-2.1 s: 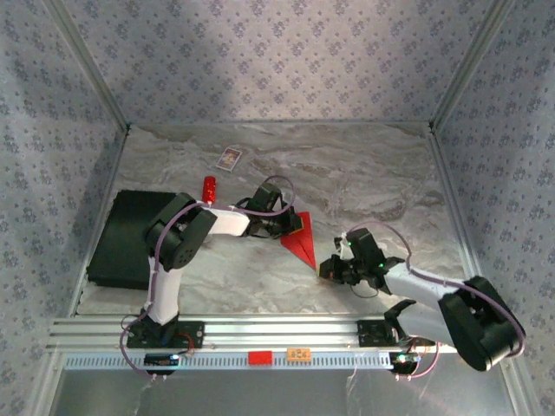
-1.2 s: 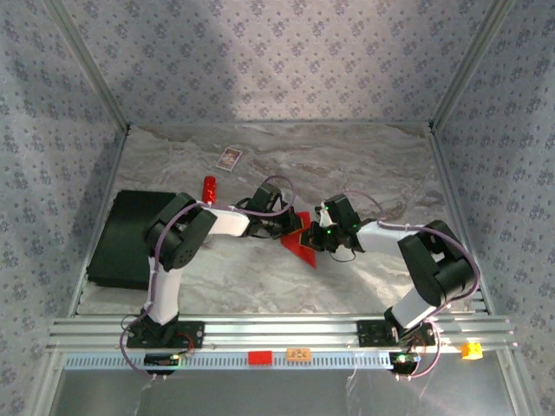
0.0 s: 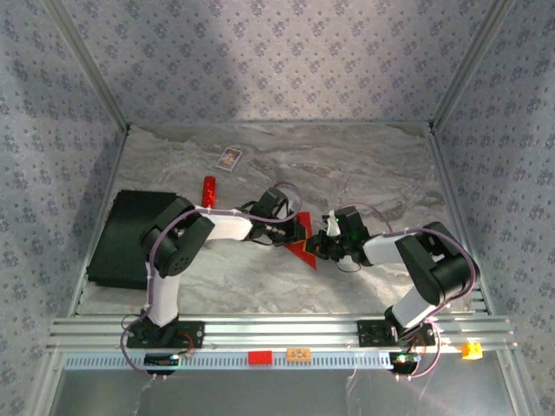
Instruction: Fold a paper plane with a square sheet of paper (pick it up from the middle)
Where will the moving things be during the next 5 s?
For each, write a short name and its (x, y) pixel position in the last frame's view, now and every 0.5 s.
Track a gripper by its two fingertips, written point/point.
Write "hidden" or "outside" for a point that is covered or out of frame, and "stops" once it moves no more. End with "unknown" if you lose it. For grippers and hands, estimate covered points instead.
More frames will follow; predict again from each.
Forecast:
robot's left gripper: (306, 238)/(306, 238) (301, 234)/(301, 234) (296, 224)/(296, 224) (287, 210)/(287, 210) (280, 203)/(280, 203) (299, 221)/(299, 221) stops
robot's right gripper: (304, 248)/(305, 249) (304, 248)/(305, 249) (305, 249)/(305, 249) (304, 248)/(305, 248) (306, 250)/(306, 250) (307, 250)/(307, 251) (302, 240)/(302, 240) (300, 242)/(301, 242) (312, 258)/(313, 259) (301, 236)/(301, 236) (310, 255)/(310, 255)

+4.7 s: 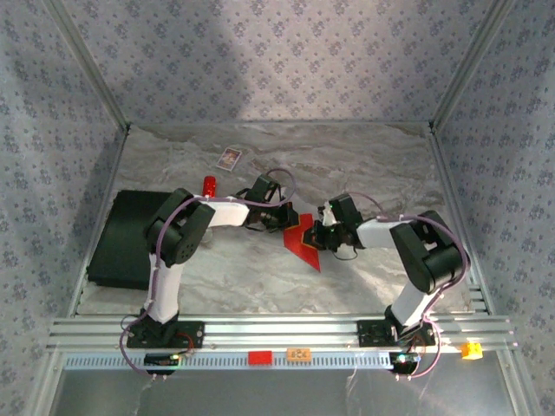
robot's right gripper: (302, 242)/(303, 242) (313, 261)/(314, 261) (313, 257)/(313, 257) (314, 267)/(314, 268) (321, 268)/(322, 268) (321, 261)/(326, 264) (318, 258)/(321, 260) (305, 249)/(307, 250) (308, 258)/(309, 259) (318, 266)/(321, 269) (318, 267)/(323, 271)

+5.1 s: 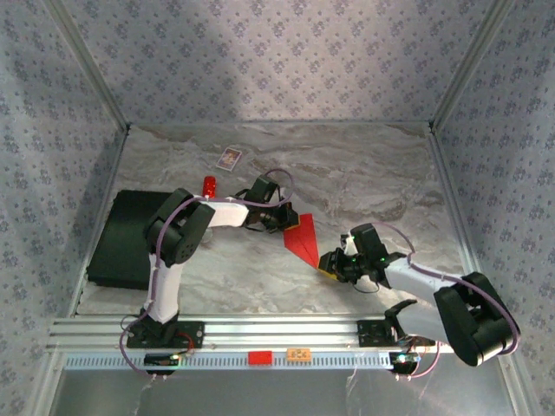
red folded paper: (301, 239) (301, 238) (301, 238) (301, 238) (305, 231) (319, 211) (333, 208) (320, 225) (310, 236) (307, 236) (305, 236)
robot's left gripper: (298, 224)/(298, 224) (297, 224)/(297, 224) (297, 223)/(297, 223) (297, 223)/(297, 223) (289, 216)/(296, 213) (273, 204)/(279, 202) (256, 201)/(262, 199) (237, 201)/(247, 197) (235, 203)/(245, 199) (253, 211)/(258, 208) (258, 210)/(262, 209)
robot's right gripper: (317, 267)/(323, 271) (315, 263)/(320, 267) (313, 256)/(318, 260) (313, 254)/(314, 255) (316, 247)/(317, 247) (326, 234)/(327, 235) (346, 235)/(347, 235) (325, 246)/(327, 245) (298, 248)/(309, 245) (306, 243)/(308, 244) (302, 249)/(303, 250)

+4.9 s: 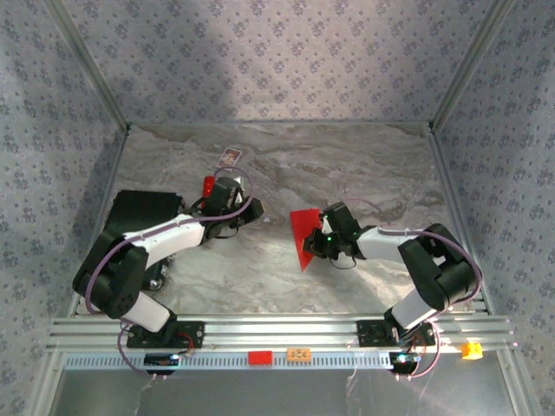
robot's left gripper: (257, 210)/(261, 208) (267, 212)/(270, 211) (297, 216)/(297, 216) (297, 228)/(297, 228) stops
robot's right gripper: (304, 248)/(305, 249) (296, 249)/(298, 251) (318, 239)/(321, 242) (321, 241)/(325, 245) (317, 243)/(323, 248) (316, 236)/(321, 242) (316, 230)/(322, 235) (313, 229)/(319, 234) (311, 223)/(317, 228) stops

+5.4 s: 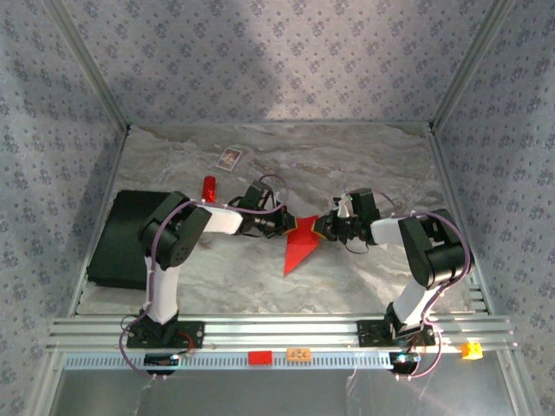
red folded paper: (300, 240) (304, 238) (306, 237) (307, 236) (307, 236) (308, 236) (308, 235) stops
robot's left gripper: (296, 227)/(296, 227) (292, 224)/(297, 222) (297, 258)/(307, 265) (295, 253)/(304, 262) (295, 254)/(300, 259) (297, 255)/(298, 256) (298, 257)/(298, 257) (299, 255)/(299, 255) (301, 254)/(301, 254) stops
robot's right gripper: (311, 228)/(313, 230) (317, 228)/(317, 228) (321, 227)/(321, 227) (321, 226)/(321, 226) (321, 226)/(321, 226) (321, 226)/(321, 227) (332, 222)/(337, 230) (335, 225)/(341, 233) (330, 226)/(334, 231) (316, 229)/(319, 230) (304, 228)/(306, 229)

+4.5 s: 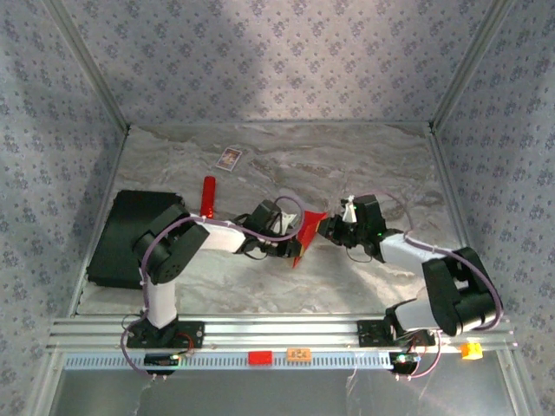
robot's right gripper: (316, 229)/(319, 230) (304, 228)/(306, 229) stops

